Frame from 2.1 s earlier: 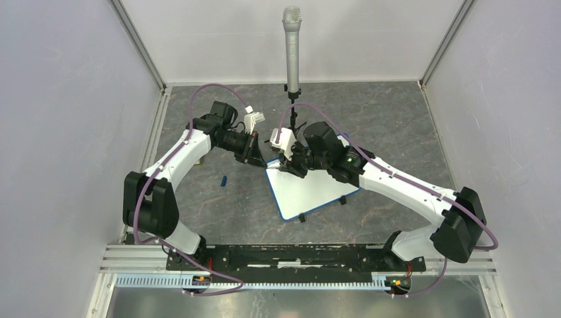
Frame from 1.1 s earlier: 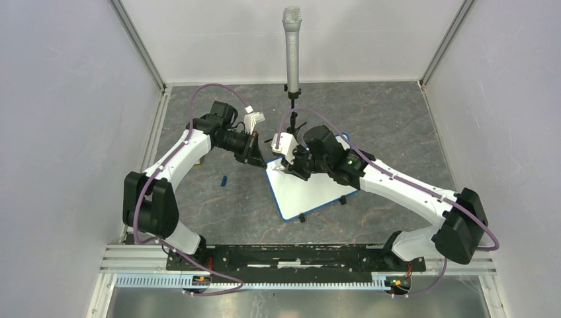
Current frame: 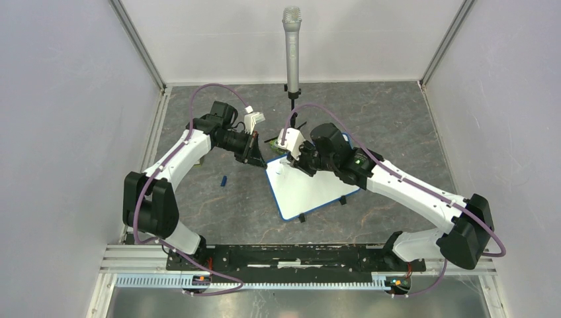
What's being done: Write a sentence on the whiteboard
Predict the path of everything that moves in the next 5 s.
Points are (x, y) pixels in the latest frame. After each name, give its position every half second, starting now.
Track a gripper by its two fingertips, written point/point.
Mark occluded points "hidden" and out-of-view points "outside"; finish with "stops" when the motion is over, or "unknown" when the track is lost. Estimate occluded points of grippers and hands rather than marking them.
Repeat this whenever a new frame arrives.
white marker pen: (290, 164) (291, 165) (290, 174) (293, 182) (296, 176) (295, 171) (295, 175) (298, 176) (296, 173) stops
robot's right gripper: (291, 163)/(292, 161) (290, 164)/(291, 162) (289, 173)/(290, 171) (292, 181)/(293, 179) (294, 177)/(294, 175) (294, 170)/(295, 168) (294, 173)/(294, 171) (298, 174)/(299, 172) (296, 168)/(297, 166) (294, 171)/(294, 169) (297, 168)/(298, 165)

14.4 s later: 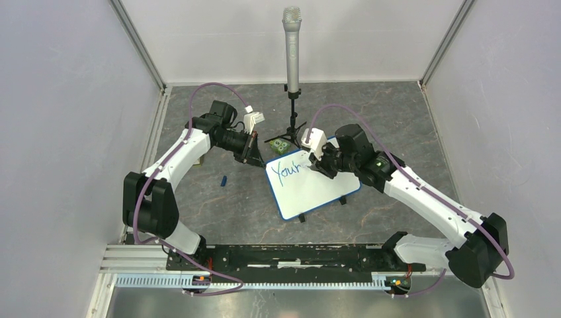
white marker pen: (311, 167) (312, 166) (313, 166) (312, 164) (311, 164) (311, 168) (314, 170) (315, 168) (322, 163) stops
robot's right gripper: (311, 166)/(312, 164) (311, 167)/(312, 165) (315, 164)/(316, 162) (314, 162)/(315, 160) (312, 162)/(313, 160) (312, 167)/(312, 165) (315, 168)/(316, 166) (315, 166)/(316, 164) (324, 160)/(325, 158) stops

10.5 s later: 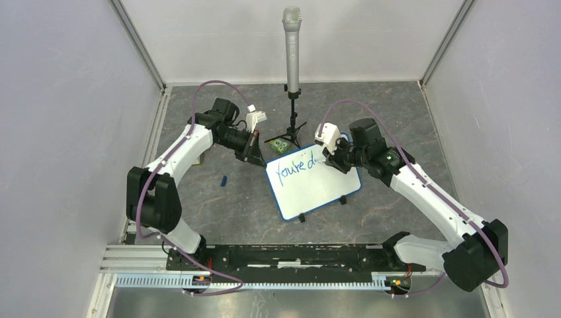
white marker pen: (325, 162) (328, 161) (327, 159) (328, 158) (330, 157) (331, 156) (332, 160) (332, 159) (331, 154) stops
robot's right gripper: (326, 161)/(327, 159) (330, 162)/(331, 160) (327, 157)/(328, 155) (325, 159)/(326, 157) (330, 156)/(331, 154) (333, 154)/(334, 152) (332, 159)/(333, 157) (335, 157)/(335, 155) (332, 152)/(333, 150) stops

